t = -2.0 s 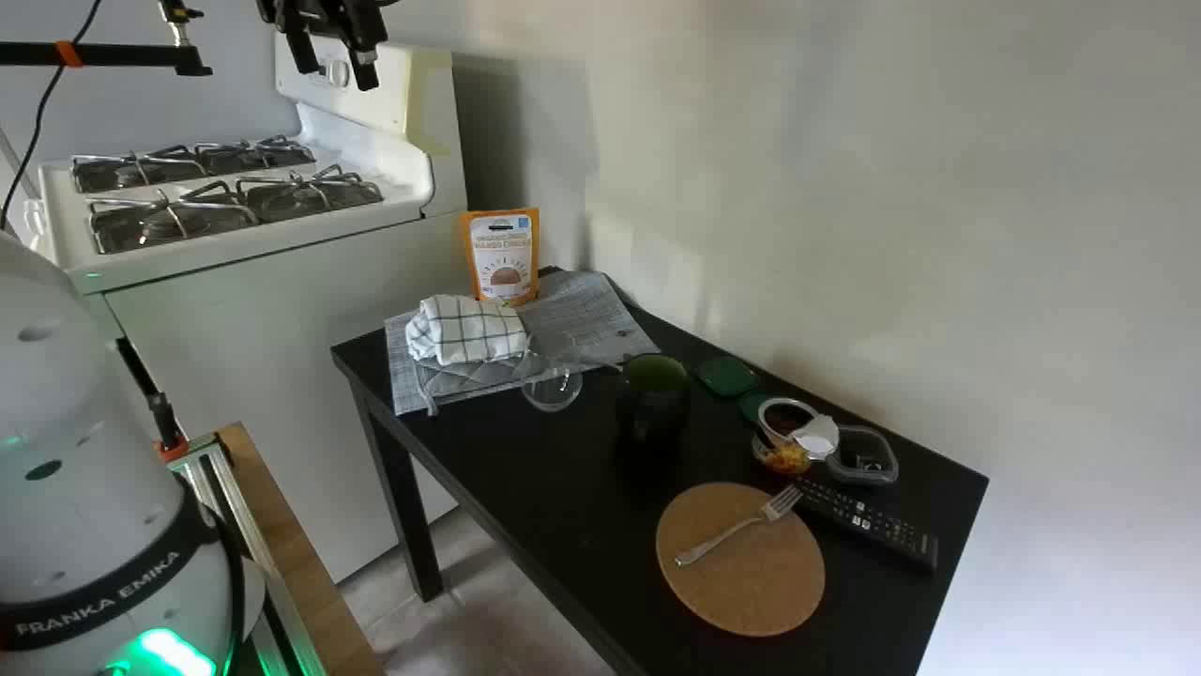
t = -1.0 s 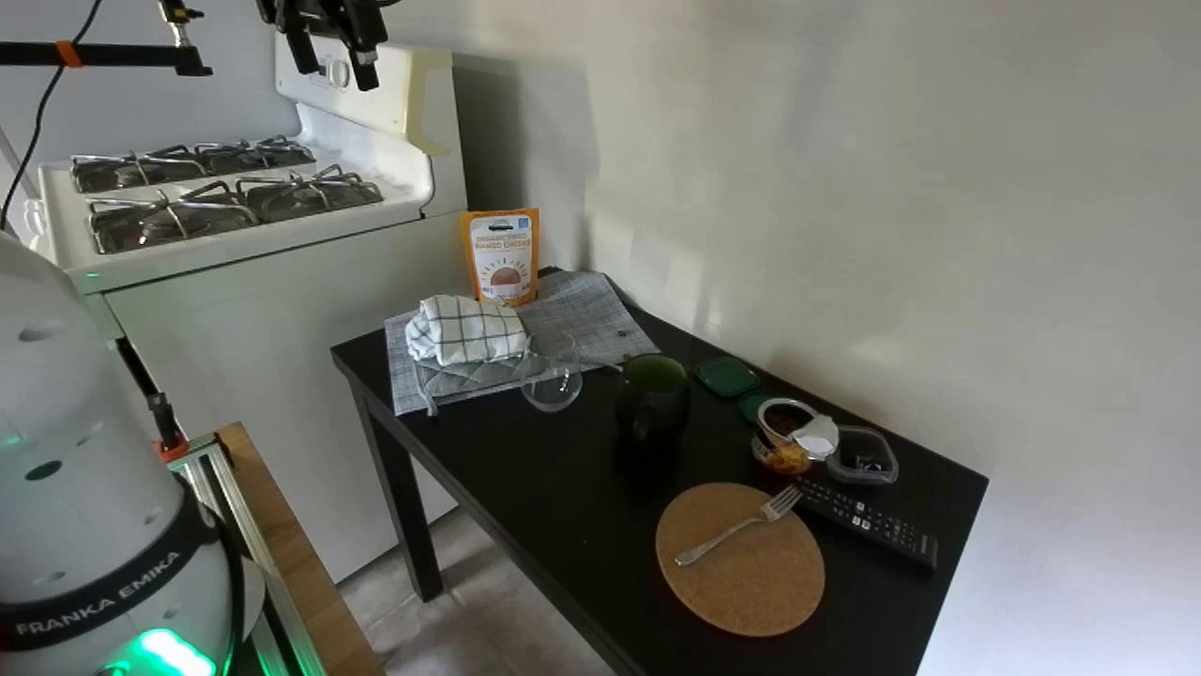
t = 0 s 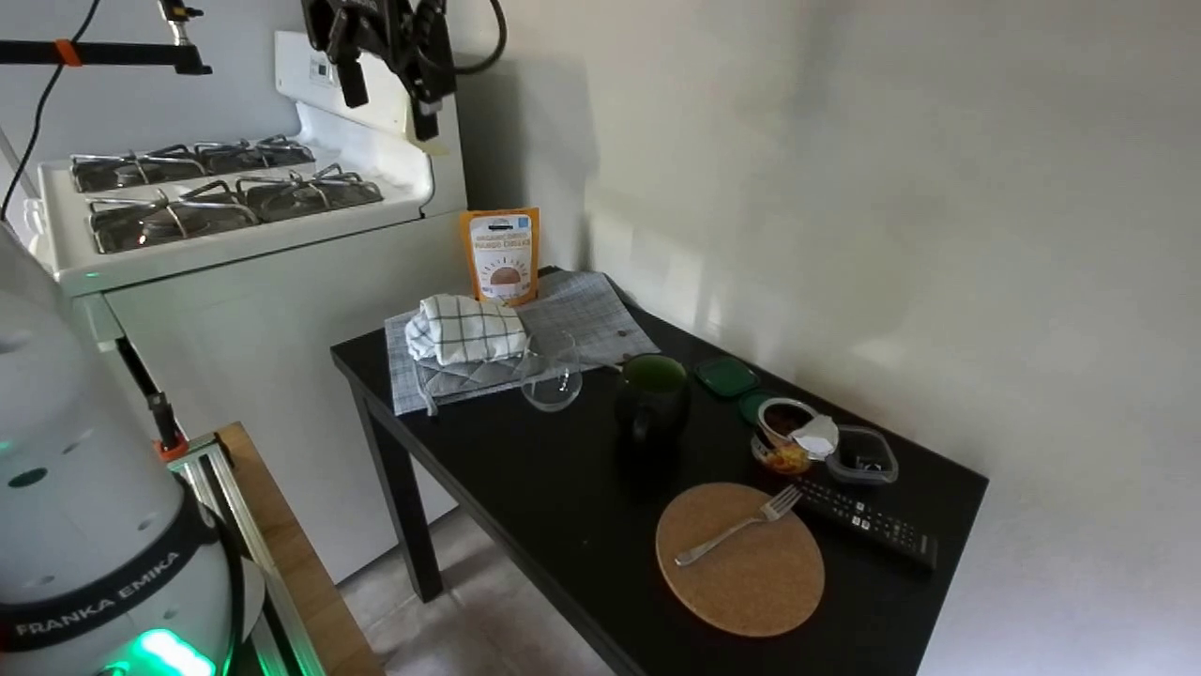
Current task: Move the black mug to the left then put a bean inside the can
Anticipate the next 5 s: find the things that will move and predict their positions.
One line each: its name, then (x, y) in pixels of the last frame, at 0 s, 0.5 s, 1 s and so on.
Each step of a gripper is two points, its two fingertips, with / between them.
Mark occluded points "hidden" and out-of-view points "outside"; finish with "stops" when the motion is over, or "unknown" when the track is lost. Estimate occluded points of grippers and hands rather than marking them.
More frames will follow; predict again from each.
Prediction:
gripper: (426, 138)/(362, 108) (430, 173)/(359, 133) (437, 189)/(366, 148) (529, 312)/(461, 277) (571, 345)/(504, 312) (604, 356)/(537, 324) (655, 408)/(588, 381) (665, 423)/(601, 401) (669, 420)/(612, 401) (658, 428)/(631, 420) (652, 427)/(637, 423)

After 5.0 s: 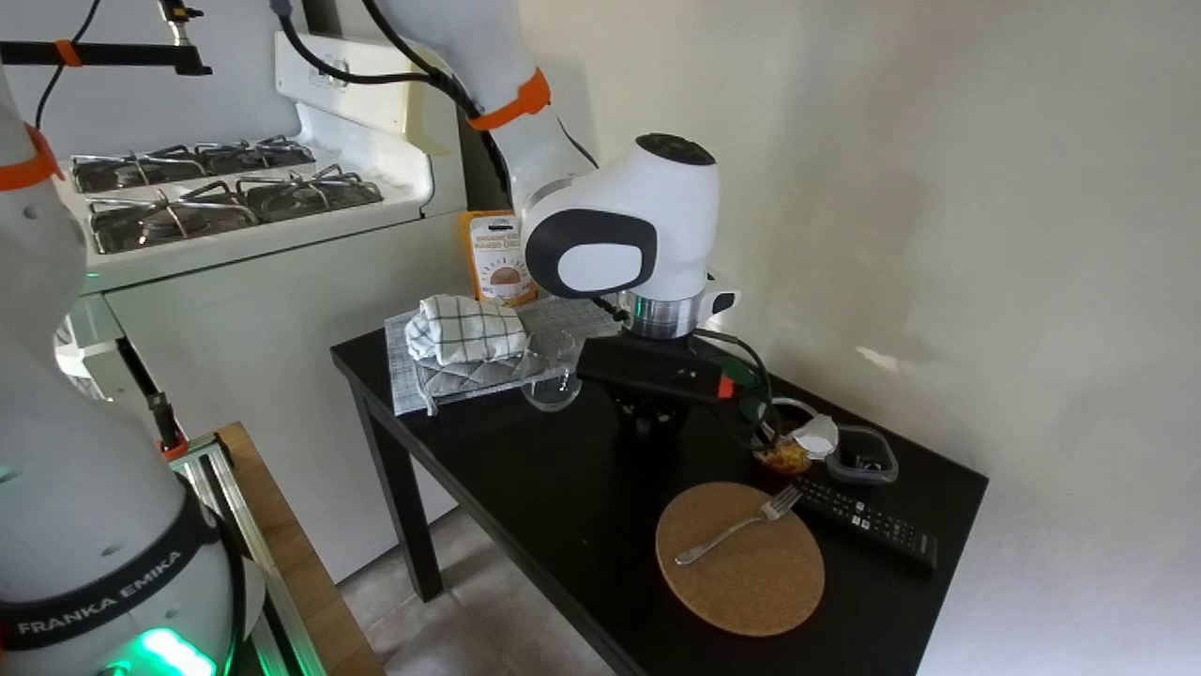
black mug with green interior: (651, 398) (634, 364) (632, 299) (640, 292) (612, 276) (594, 278) (583, 289) stops
gripper: (652, 427)/(637, 423) (631, 386)/(616, 383) (632, 318)/(617, 316) (636, 315)/(621, 313) (628, 283)/(615, 285) (588, 276)/(576, 278) (590, 300)/(579, 302) (589, 291)/(566, 295) (626, 263)/(575, 264) (649, 271)/(594, 267) (654, 300)/(598, 297)

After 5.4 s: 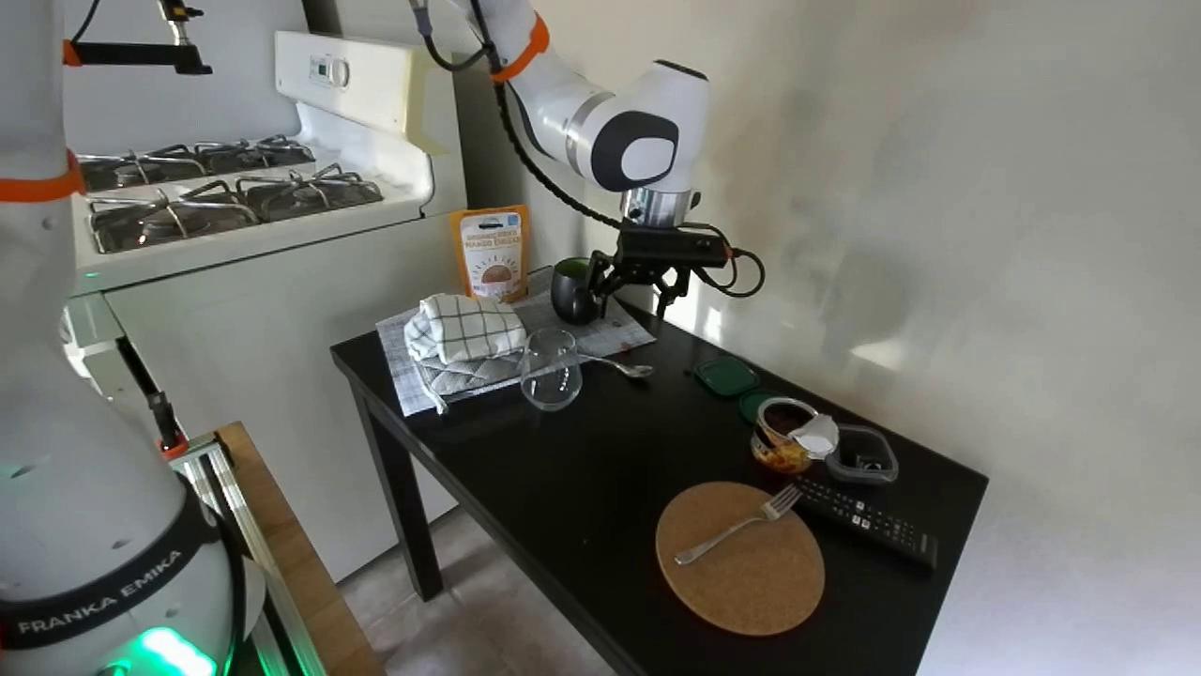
gripper: (656, 316)/(603, 314) (663, 338)/(613, 341) (655, 327)/(609, 334) (644, 336)/(617, 343) (639, 339)/(623, 344) (635, 340)/(631, 341) (657, 329)/(652, 330) (732, 334)/(727, 335) (792, 367)/(786, 366) (803, 385)/(797, 383) (798, 385)/(784, 381)

